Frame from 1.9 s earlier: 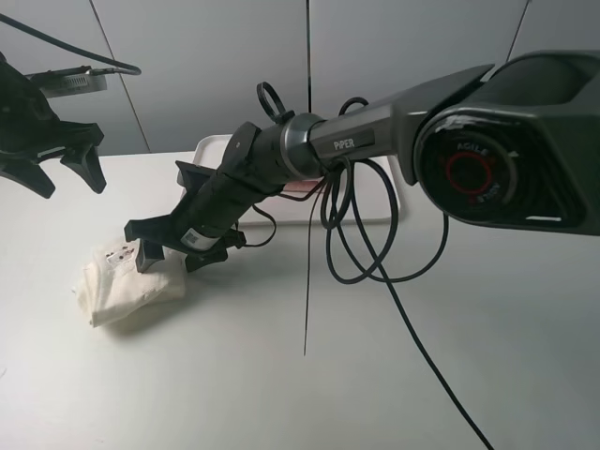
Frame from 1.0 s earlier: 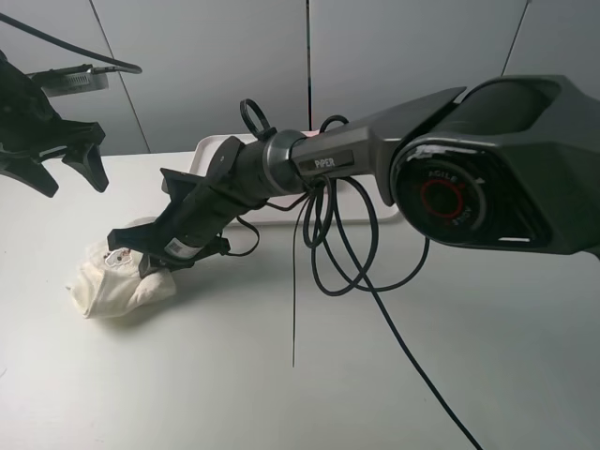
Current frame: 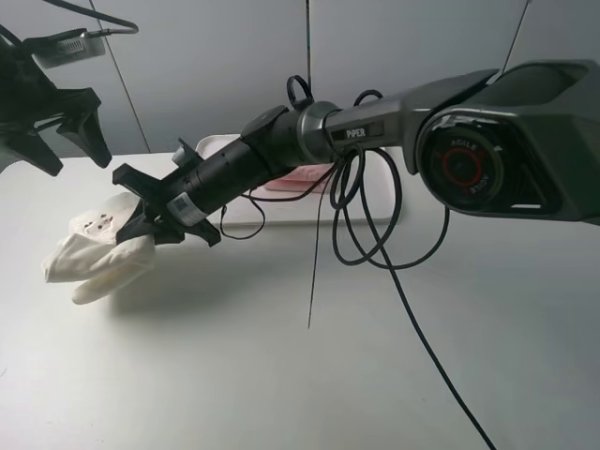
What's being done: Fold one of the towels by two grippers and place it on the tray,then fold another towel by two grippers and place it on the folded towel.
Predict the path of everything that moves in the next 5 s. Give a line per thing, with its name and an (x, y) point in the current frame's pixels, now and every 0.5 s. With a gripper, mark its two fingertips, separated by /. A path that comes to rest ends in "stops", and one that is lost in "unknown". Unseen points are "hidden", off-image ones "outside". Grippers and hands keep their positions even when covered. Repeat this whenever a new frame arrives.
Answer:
cream folded towel: (103, 249) (159, 185) (225, 142) (237, 123) (274, 113) (299, 102) (285, 100) (282, 121) (275, 120) (282, 144) (287, 152)
left gripper: (56, 174)/(105, 167) (52, 160)/(103, 153) (61, 171)/(108, 163) (64, 172)/(112, 164) (67, 172)/(114, 163) stops
right gripper: (116, 240)/(120, 244) (169, 179)/(173, 183) (235, 135)/(238, 139) (248, 117)/(252, 121) (284, 107)/(287, 112) (310, 97)/(313, 101) (298, 90)/(300, 94) (294, 111)/(297, 115) (287, 111)/(290, 115) (292, 137)/(295, 141) (291, 139)/(318, 158)

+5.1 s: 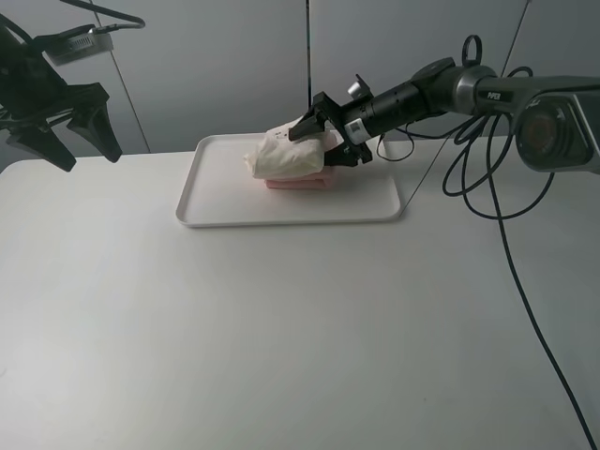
cream folded towel: (288, 153) (293, 164) stops
left gripper: (69, 171)/(116, 161) (69, 171)/(116, 162) (63, 158)/(109, 152) (42, 120)/(91, 117) outside outside outside outside outside outside outside
right gripper: (290, 138)/(324, 161) (300, 97)/(340, 114) (347, 55)/(397, 52) (409, 34)/(470, 16) outside outside outside outside outside outside outside

